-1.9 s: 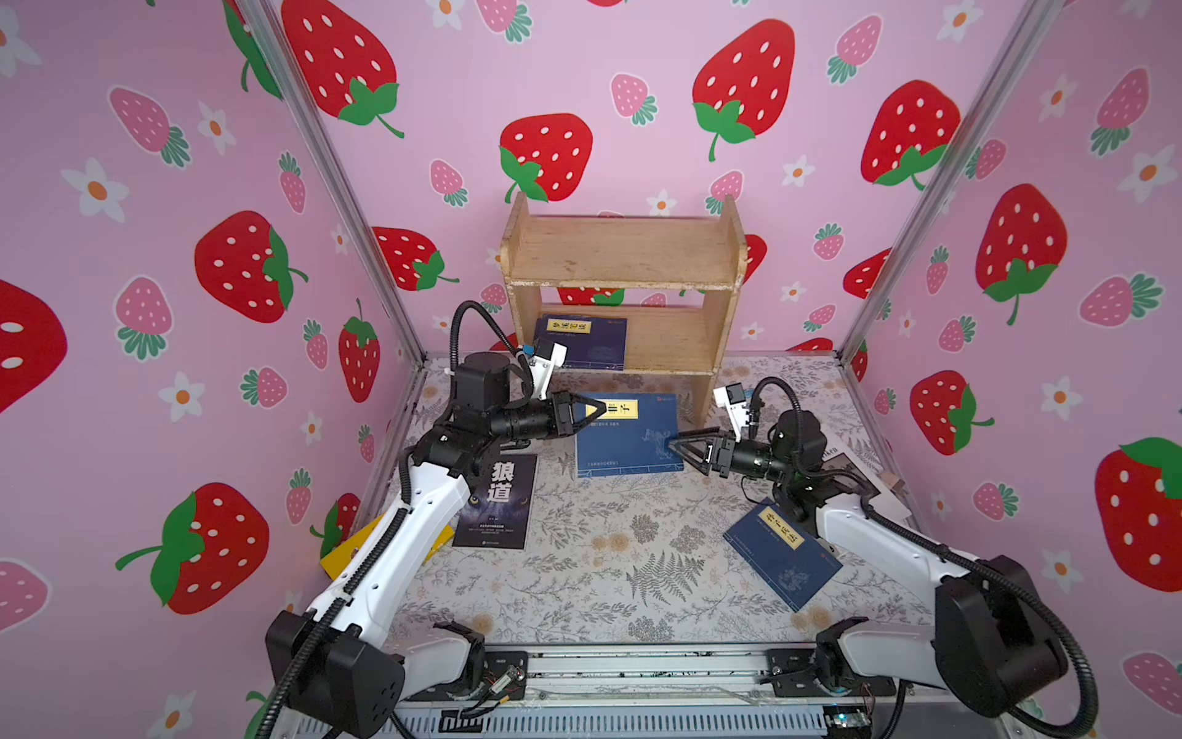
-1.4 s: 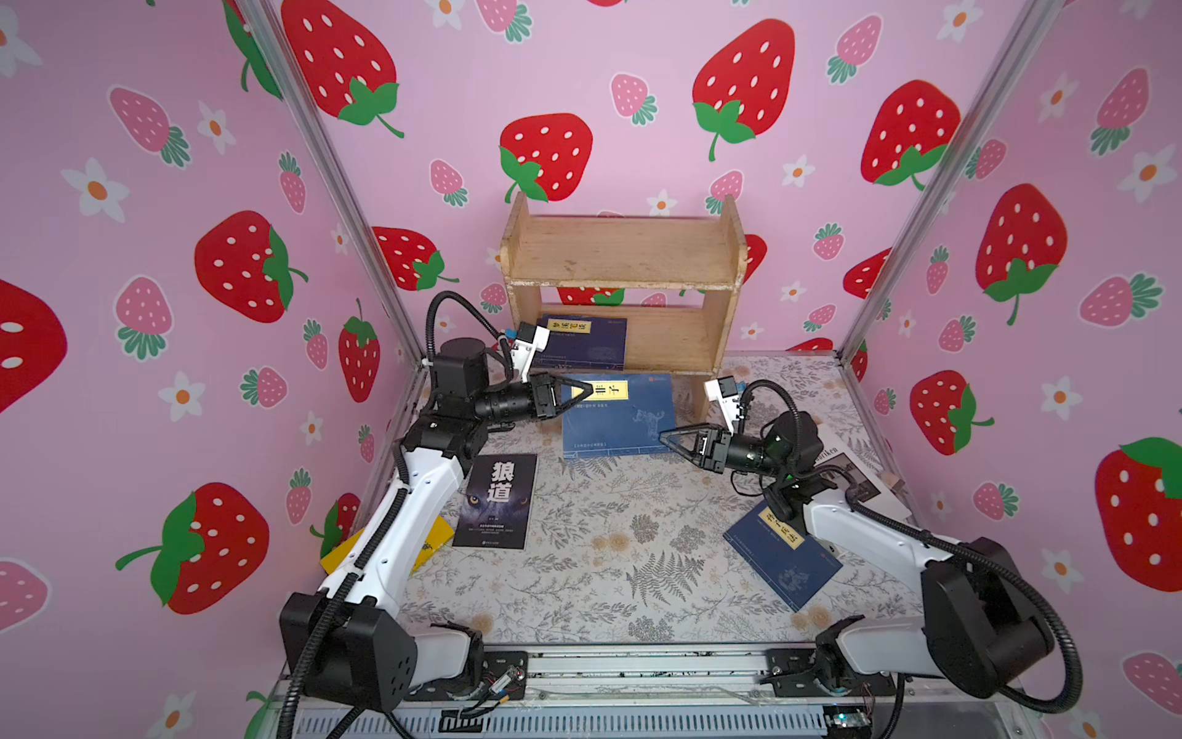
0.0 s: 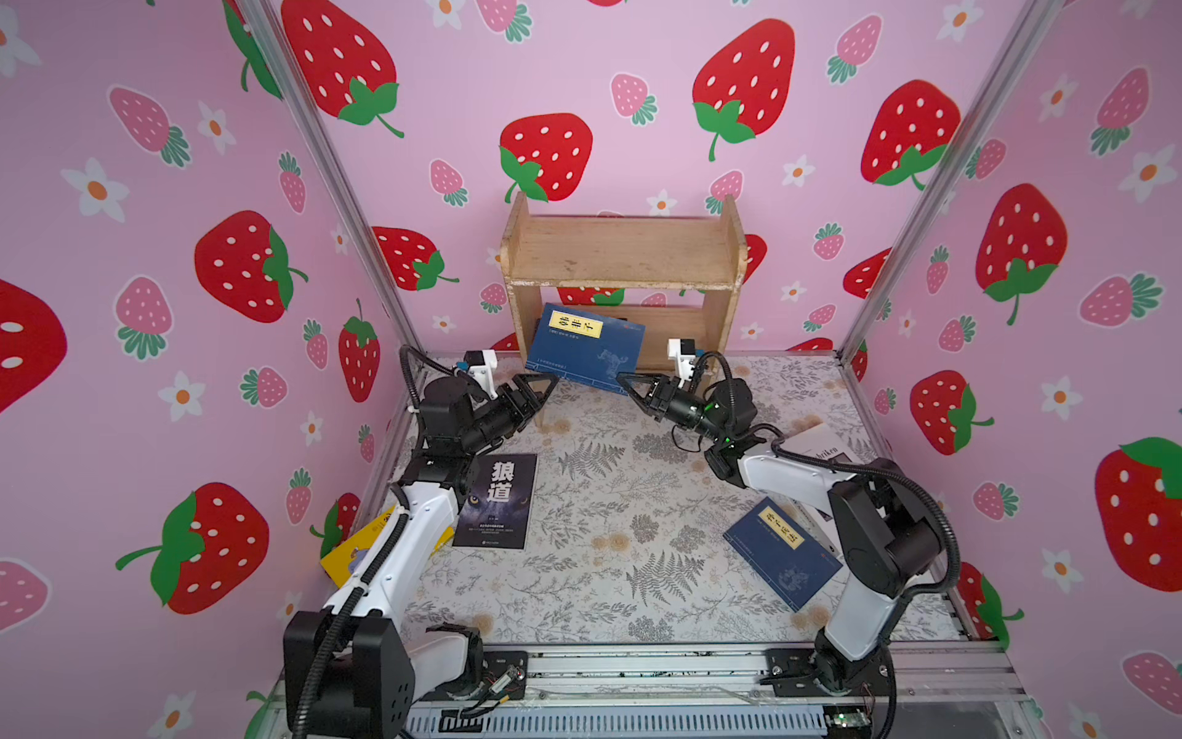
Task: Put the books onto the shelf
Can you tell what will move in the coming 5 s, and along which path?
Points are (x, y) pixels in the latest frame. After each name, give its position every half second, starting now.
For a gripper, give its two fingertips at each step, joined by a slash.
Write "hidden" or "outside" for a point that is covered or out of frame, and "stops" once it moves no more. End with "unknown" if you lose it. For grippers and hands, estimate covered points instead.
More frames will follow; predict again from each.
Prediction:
blue book with yellow label: (585, 347) (576, 347) (576, 331) (574, 327) (573, 325) (579, 326) (585, 327) (591, 334) stops
robot's left gripper: (545, 392)/(558, 378) (561, 367)/(564, 363) (565, 345)/(566, 343) (566, 332)/(567, 330) (565, 327)/(566, 325) (567, 328)/(568, 326) (578, 334)/(579, 332) (576, 346)/(584, 331) (574, 367)/(597, 341) (565, 372)/(592, 352) (579, 372)/(602, 353)
robot's right gripper: (617, 376)/(618, 378) (608, 374)/(608, 376) (613, 354)/(616, 359) (633, 334)/(649, 342) (622, 333)/(642, 343) stops

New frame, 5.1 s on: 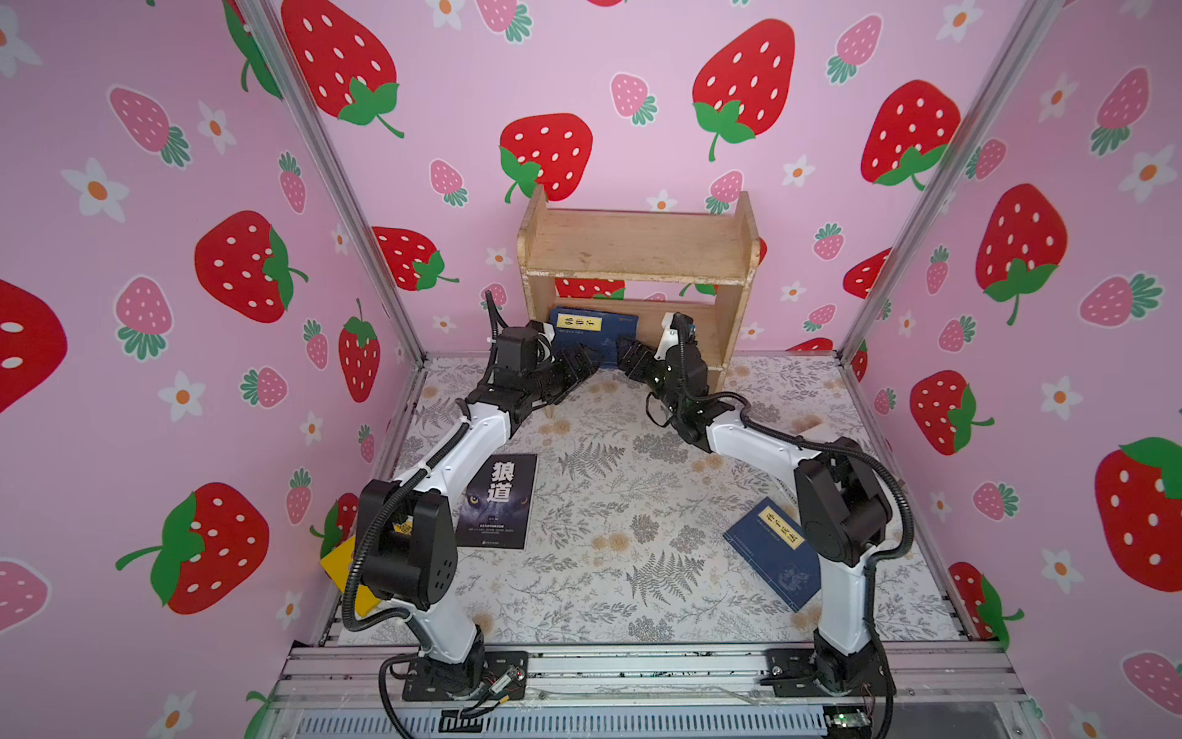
robot's left gripper: (581, 372)/(604, 352) (585, 356)/(606, 334) (589, 356)/(609, 334) (595, 355)/(614, 332) (597, 353)/(615, 329) (586, 357)/(605, 332) (522, 371)/(545, 345) (497, 390)/(522, 364) (497, 397)/(521, 370) stops

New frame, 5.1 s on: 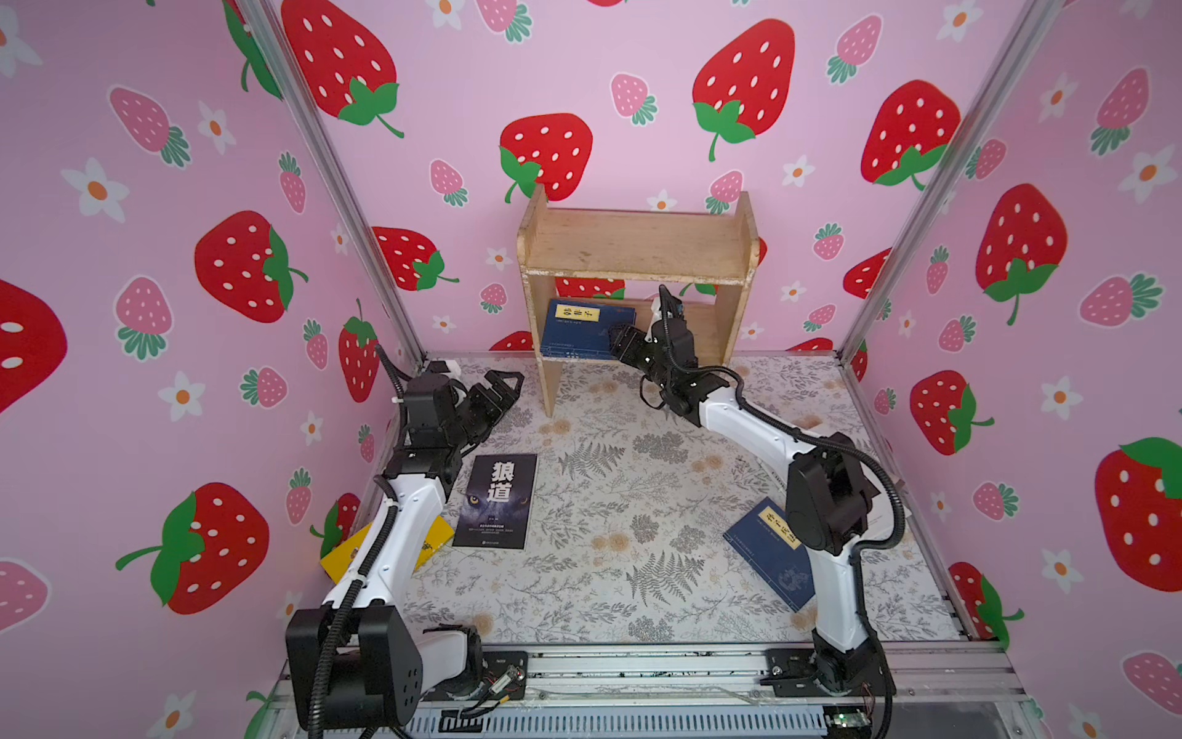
blue book with yellow label: (781, 552) (781, 552) (781, 552) (781, 552) (781, 552) (754, 528) (701, 493) (695, 487) (690, 483) (677, 481) (682, 466)
robot's left gripper: (500, 402)/(522, 375) (503, 404)/(528, 381) (625, 457)/(657, 458) (692, 509)/(728, 520) (710, 499)/(745, 510) (686, 483)/(720, 485) (645, 469)/(681, 465) (651, 470)/(685, 465) (656, 450)/(672, 432) (668, 448)/(683, 432) (621, 436)/(643, 424)
robot's right gripper: (609, 327)/(631, 337) (648, 348)/(679, 353) (735, 460)/(776, 475) (784, 530)/(820, 559) (803, 552)/(834, 592) (764, 528)/(799, 556) (704, 487)/(741, 504) (716, 491)/(743, 505) (714, 484)/(723, 490) (703, 490)/(707, 492) (721, 457)/(725, 459)

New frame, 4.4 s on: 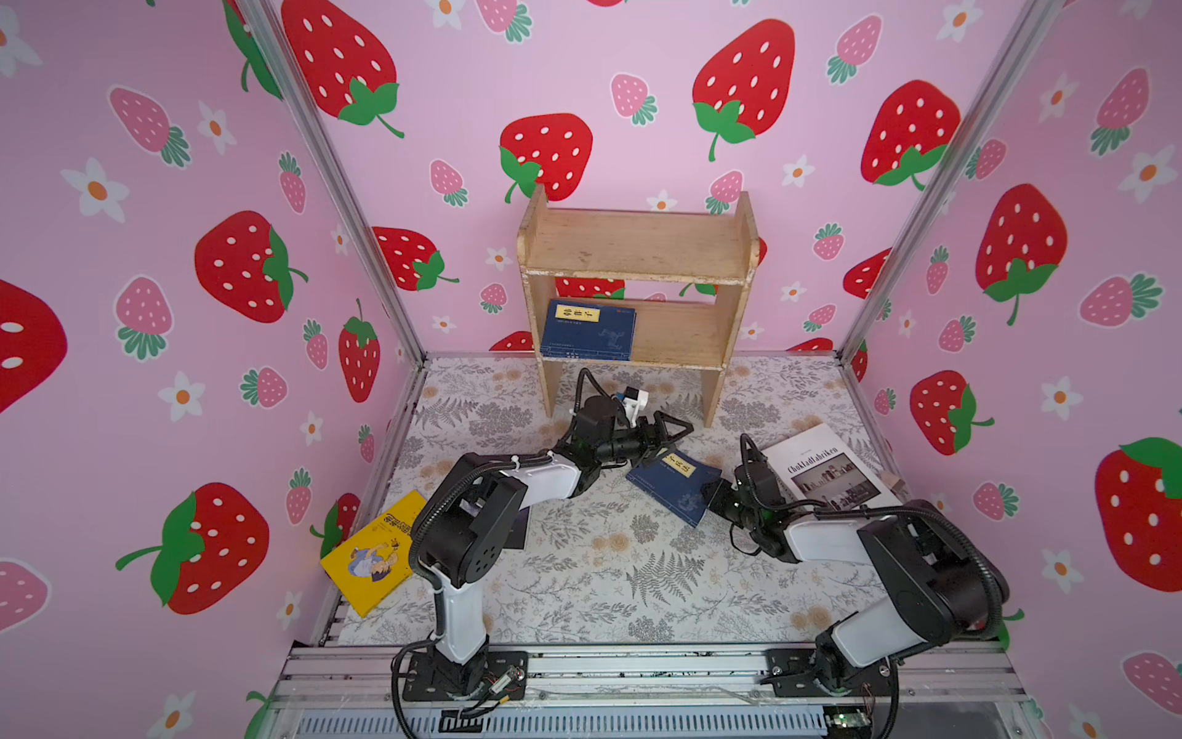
blue book with yellow label: (676, 484) (681, 469) (686, 454) (691, 440) (661, 404) (635, 372) (621, 353) (609, 338) (600, 326) (591, 321) (588, 323)
robot's left gripper: (675, 441)/(690, 425) (624, 434)/(646, 421) (636, 449)/(653, 435) (656, 435)/(659, 433) (630, 399)/(631, 398) (607, 369)/(608, 368) (595, 358)/(597, 357) (581, 342)/(582, 340) (513, 345)/(531, 328) (476, 379)/(497, 360) (473, 382)/(495, 363)
robot's right gripper: (701, 489)/(706, 492) (715, 467)/(719, 469) (725, 452)/(728, 453) (718, 447)/(720, 449) (710, 427)/(723, 439) (674, 404)/(679, 414) (656, 384)/(657, 393) (645, 366)/(645, 368) (637, 338)/(638, 340) (625, 338)/(627, 339) (624, 338)/(626, 340)

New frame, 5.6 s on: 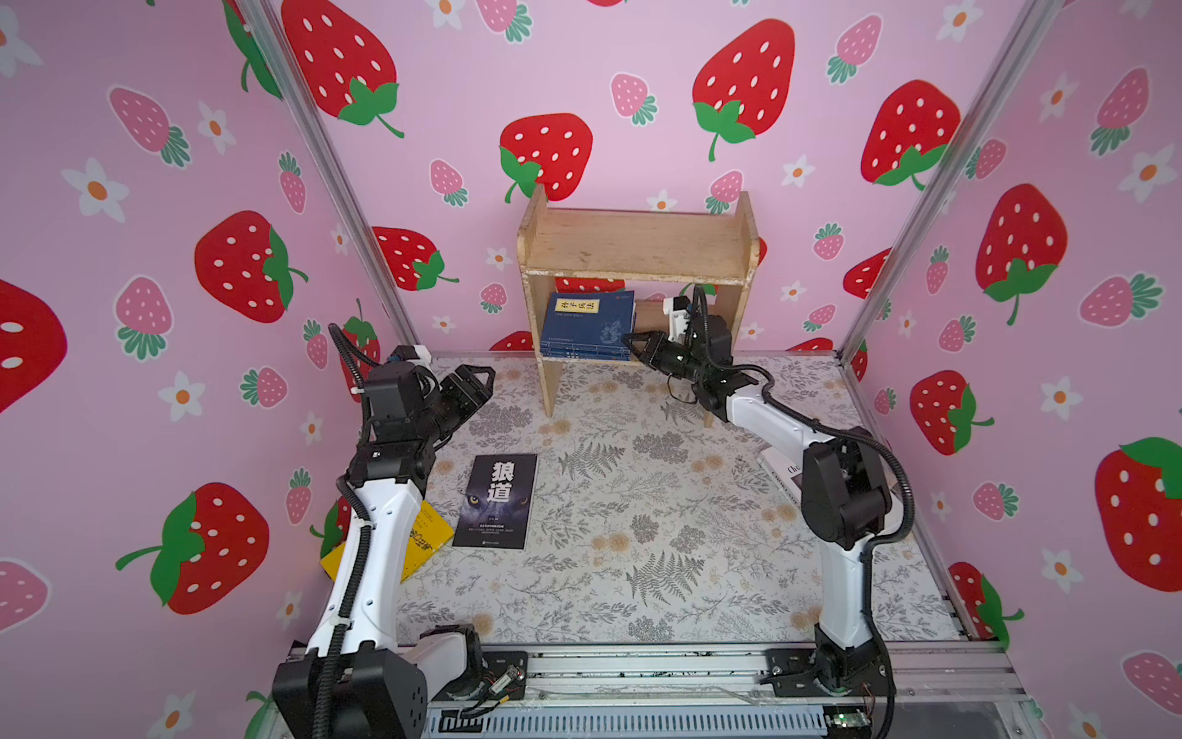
black book with white characters: (495, 501) (495, 501) (495, 501) (495, 501) (495, 501) (495, 501) (499, 502) (573, 532) (622, 554) (621, 546) (619, 534)
robot's left gripper: (472, 389)/(494, 369) (473, 396)/(496, 376) (474, 400)/(496, 380) (471, 404)/(495, 383) (479, 446)/(503, 418) (464, 469)/(493, 439) (467, 481)/(494, 451) (573, 487)/(601, 462) (570, 498)/(603, 475) (575, 559)/(612, 539) (590, 572)/(627, 555)
robot's right gripper: (622, 338)/(624, 340) (617, 333)/(625, 337) (613, 334)/(629, 338) (620, 332)/(642, 334) (644, 378)/(674, 375) (650, 436)/(686, 437) (636, 441)/(670, 444) (628, 453)/(661, 457) (652, 473)/(687, 474) (656, 538)/(685, 539) (613, 492)/(636, 492)

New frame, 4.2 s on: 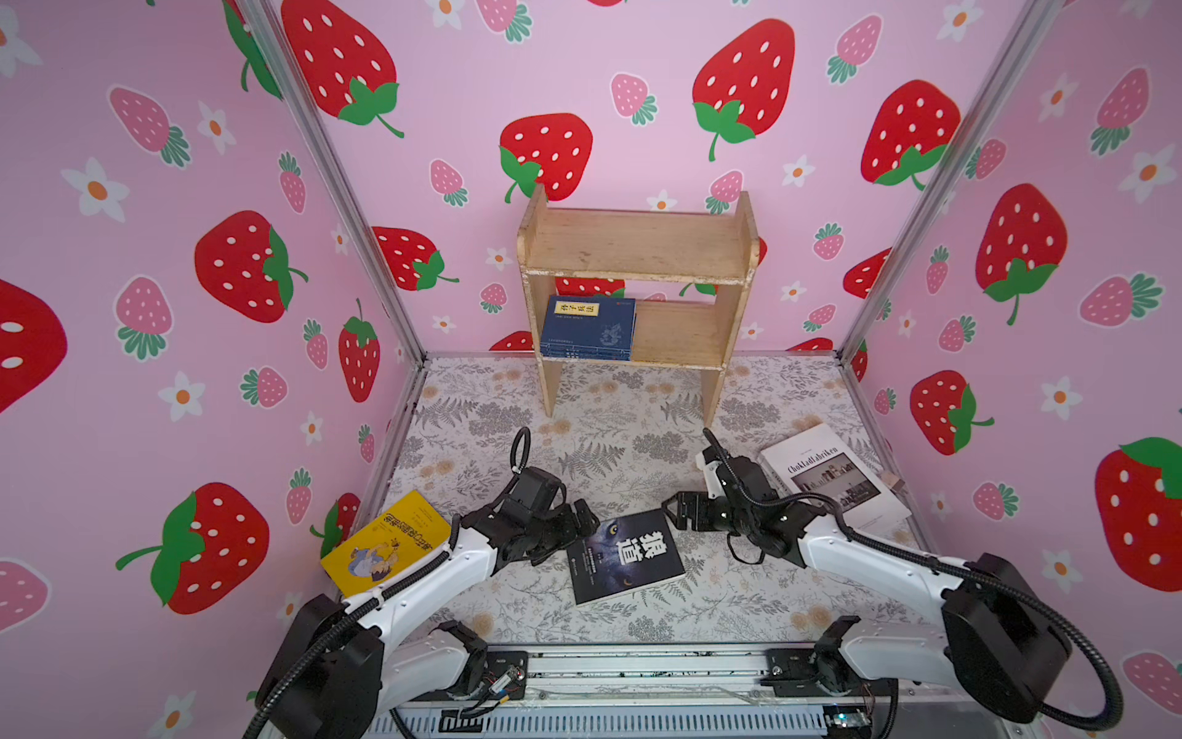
black book with white characters: (622, 554) (621, 541) (619, 528) (617, 515) (624, 515) (632, 515) (639, 515) (637, 514) (634, 507) (621, 490) (609, 489)
robot's left gripper: (569, 537)/(604, 516) (579, 569)/(616, 549) (619, 568)/(656, 560) (609, 535)/(650, 531) (585, 547)/(624, 536) (650, 549)/(690, 552) (621, 530)/(661, 534) (582, 525)/(619, 518) (594, 522)/(624, 507) (605, 492)/(624, 475) (587, 504)/(609, 485)
robot's right gripper: (662, 508)/(695, 508) (644, 530)/(669, 532) (574, 453)/(594, 451) (636, 424)/(663, 424) (638, 481)/(666, 481) (590, 461)/(613, 458) (647, 434)/(679, 432) (673, 502)/(703, 506) (665, 499)/(681, 502) (649, 496)/(662, 498) (643, 498)/(654, 500)

